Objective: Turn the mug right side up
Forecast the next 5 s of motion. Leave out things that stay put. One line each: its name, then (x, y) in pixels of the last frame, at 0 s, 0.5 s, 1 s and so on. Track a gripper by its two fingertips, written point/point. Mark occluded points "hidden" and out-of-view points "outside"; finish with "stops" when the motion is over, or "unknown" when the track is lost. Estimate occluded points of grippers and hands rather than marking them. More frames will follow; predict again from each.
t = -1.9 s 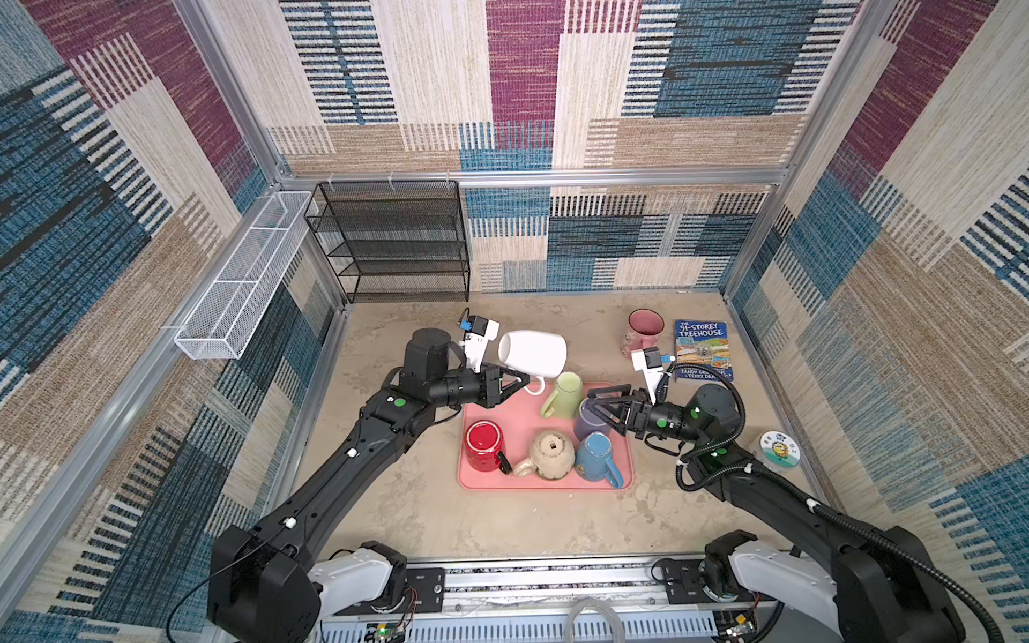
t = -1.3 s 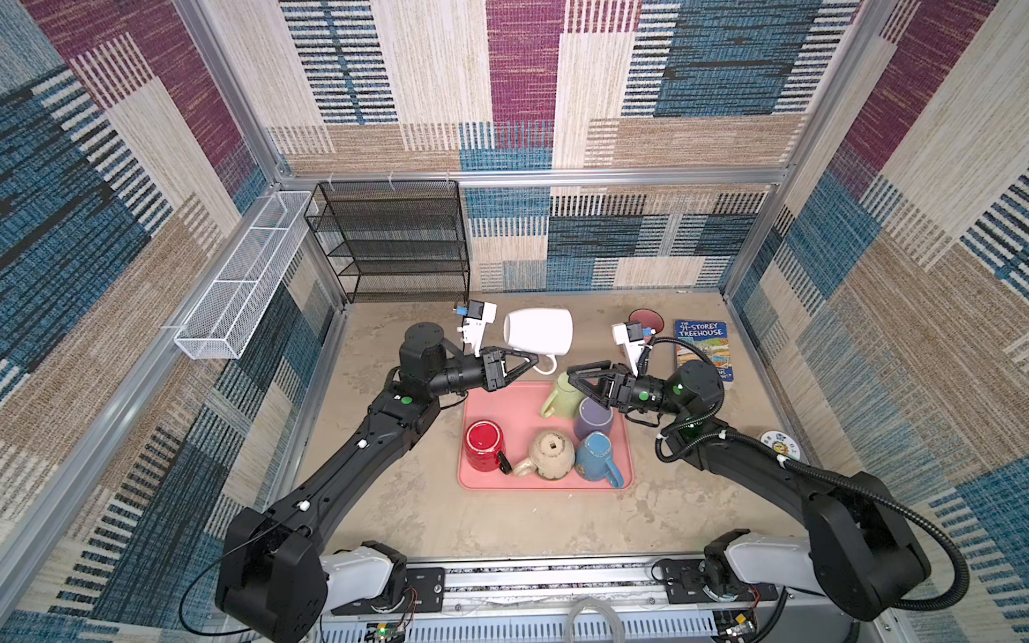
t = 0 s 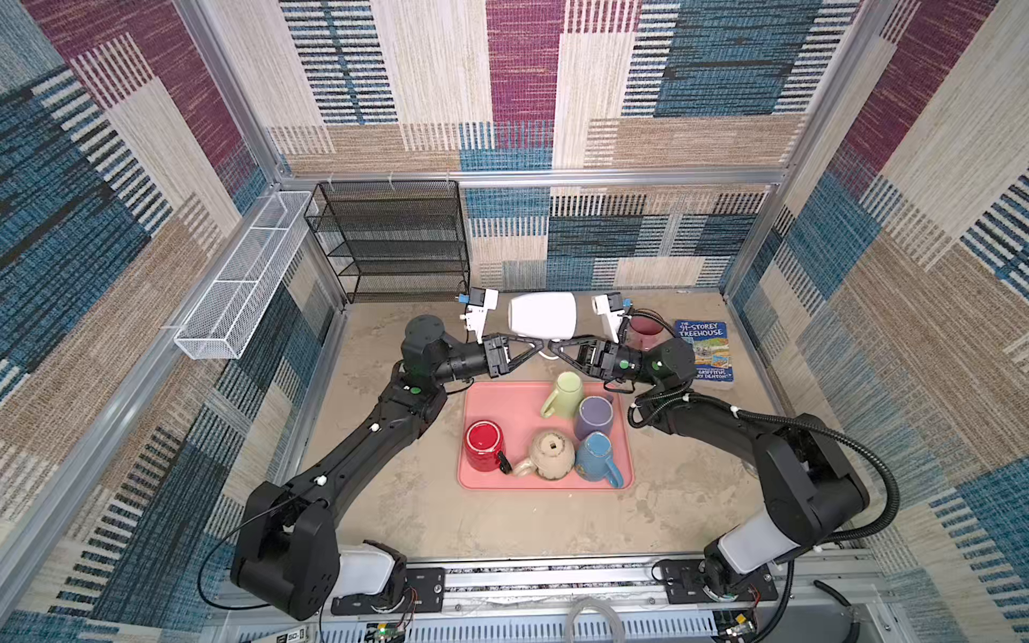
white mug: (542, 317) (541, 317) (542, 315) (548, 313) (565, 314) (584, 317) (599, 322) (608, 331) stops
robot's left gripper: (541, 344)/(543, 345) (541, 345)/(543, 346) (538, 348)/(542, 349) (518, 350)/(538, 357) (475, 364)/(511, 367) (422, 379)/(468, 373) (420, 395)/(466, 391) (431, 397)/(476, 395) (435, 392)/(478, 388) (442, 392)/(482, 388) (445, 393)/(485, 390)
robot's right gripper: (552, 346)/(549, 344) (547, 346)/(546, 345) (550, 347)/(548, 346) (554, 338)/(554, 337) (570, 342)/(573, 342) (588, 335)/(593, 335) (600, 340)/(605, 340) (609, 354)/(614, 353) stops

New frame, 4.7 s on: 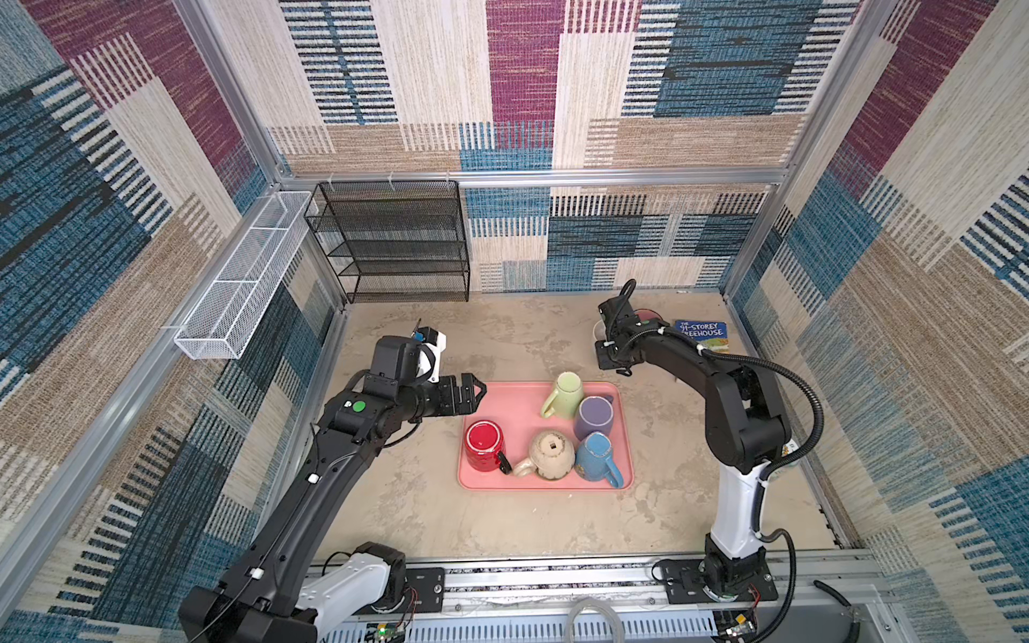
robot's left gripper: (445, 393)/(484, 389) (445, 394)/(485, 390) (452, 396)/(490, 393) (476, 388)/(512, 393) (496, 389)/(525, 400) (513, 390)/(536, 405) (529, 391)/(545, 404) (542, 394)/(554, 405) stops
robot's right gripper: (611, 358)/(615, 358) (613, 359)/(620, 358) (608, 358)/(626, 355) (601, 351)/(625, 346) (600, 376)/(622, 370) (599, 390)/(619, 386) (615, 388)/(634, 388) stops

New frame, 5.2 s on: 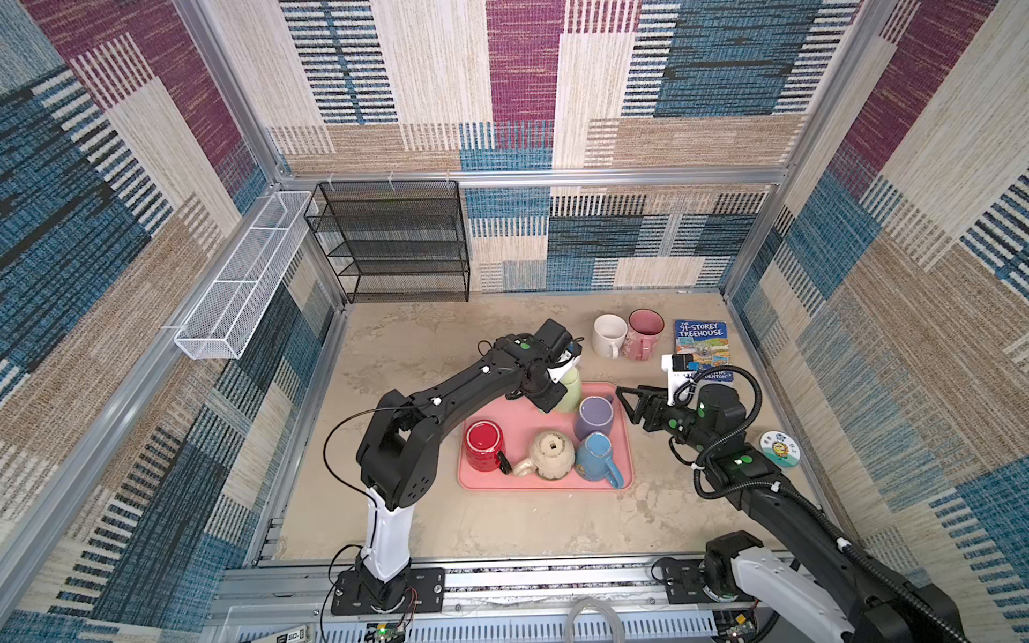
light green mug: (564, 391) (556, 381) (538, 355) (540, 335) (542, 326) (542, 323) (541, 320) (539, 317) (545, 309) (553, 314) (562, 323)
robot's left gripper: (547, 396)/(551, 400) (535, 393)/(541, 396) (524, 379)/(528, 380) (533, 358)/(536, 358) (536, 350)/(538, 351) (539, 349)/(540, 349) (539, 346)/(540, 347) (537, 348)/(541, 349) (515, 352)/(534, 359) (471, 372)/(507, 378) (442, 399)/(485, 404)
robot's right gripper: (617, 390)/(637, 389) (607, 402)/(621, 397) (601, 406)/(604, 396) (583, 389)/(581, 377) (565, 367)/(563, 360) (554, 357)/(552, 353) (547, 350)/(545, 348) (545, 348)/(544, 347) (555, 342)/(555, 341) (570, 340)/(574, 339) (574, 353)/(579, 352)

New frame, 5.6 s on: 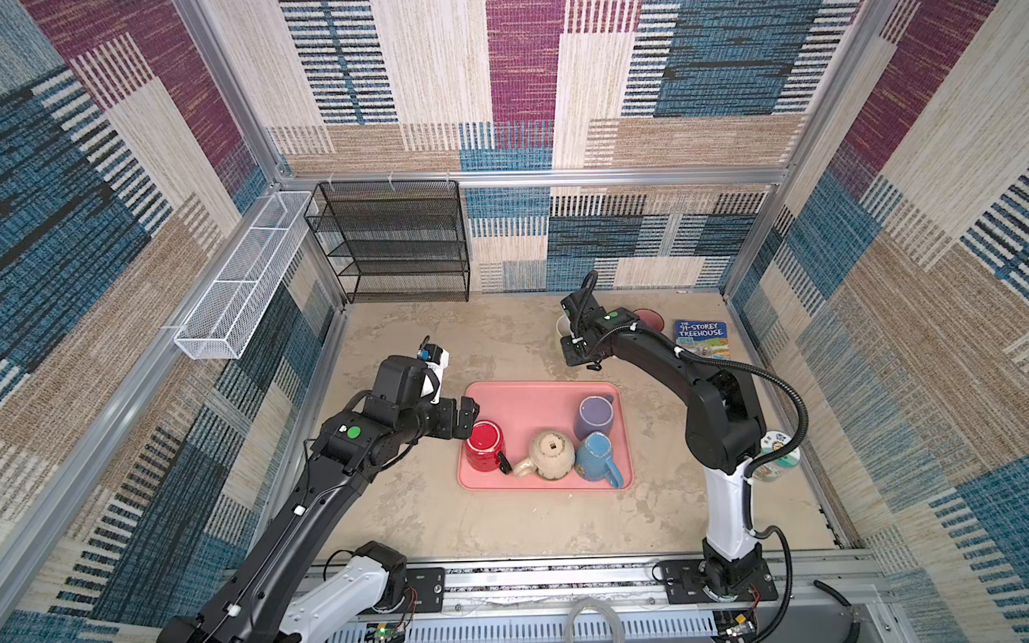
red mug: (484, 445) (484, 445) (484, 445) (484, 445) (484, 445) (484, 445) (486, 434) (486, 423) (486, 421) hidden hidden
robot's left gripper: (433, 404)/(477, 409) (433, 404)/(477, 409) (434, 404)/(477, 409) (446, 412)/(481, 418) (466, 453)/(486, 457) (477, 467)/(489, 467) (473, 452)/(485, 452) (465, 439)/(476, 438) (469, 437)/(493, 437) (475, 440)/(504, 443) (473, 442)/(494, 444)
robot's right gripper: (576, 353)/(581, 352) (583, 355)/(589, 354) (581, 355)/(591, 353) (578, 345)/(597, 340) (581, 355)/(604, 350) (580, 366)/(601, 360) (577, 365)/(598, 359) stops

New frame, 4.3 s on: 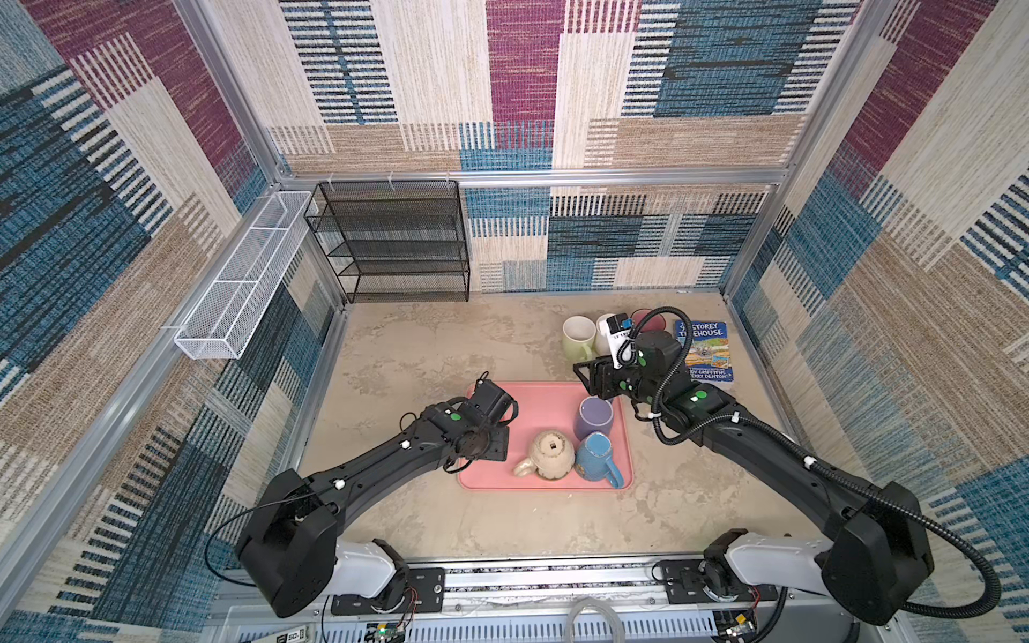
red mug: hidden hidden hidden hidden hidden hidden (495, 397) (506, 376) (516, 351) (523, 339) (525, 334)
robot's left gripper: (472, 442)/(501, 444) (474, 439)/(501, 442) (473, 442)/(489, 443) (473, 437)/(485, 438) (477, 437)/(485, 437) (478, 435)/(484, 435) (486, 419)/(492, 419) (502, 401)/(507, 400) (516, 375)/(519, 375) (524, 366)/(526, 366) (527, 359)/(528, 359)
robot's right gripper: (574, 367)/(595, 361) (572, 368)/(593, 362) (570, 370)/(592, 363) (570, 370)/(591, 363) (569, 371)/(591, 364) (569, 371)/(591, 364) (566, 374)/(588, 364) (556, 391)/(570, 383) (550, 398)/(554, 389) (543, 384)/(543, 380) (537, 374)/(537, 370)

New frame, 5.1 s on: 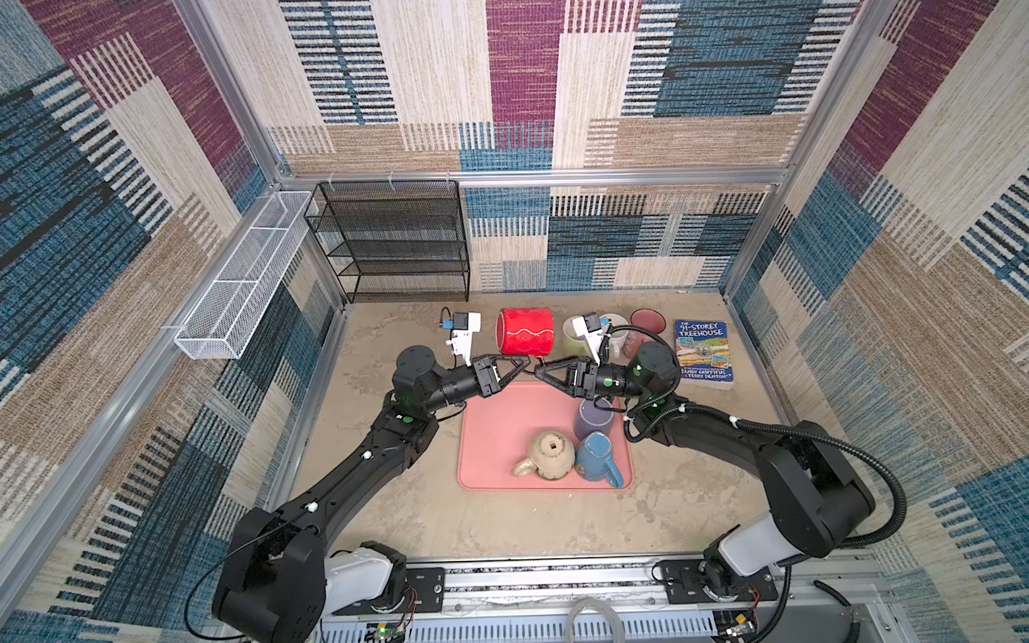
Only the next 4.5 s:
red mug: (526, 333) (525, 332) (525, 330) (527, 328) (535, 329) (543, 329) (548, 330) (540, 333) (544, 340) (545, 344)
robot's left gripper: (527, 360)/(529, 360) (527, 359)/(529, 359) (528, 357)/(530, 357) (530, 356)/(533, 357) (521, 363)/(533, 363) (494, 371)/(519, 369) (460, 390)/(495, 392) (443, 415)/(481, 418) stops
robot's right gripper: (537, 371)/(536, 368) (534, 362)/(533, 361) (531, 359)/(531, 359) (534, 358)/(533, 358) (551, 353)/(551, 352) (558, 345)/(562, 345) (556, 355)/(560, 353) (551, 354)/(556, 352) (551, 359)/(555, 357) (553, 362)/(558, 360)

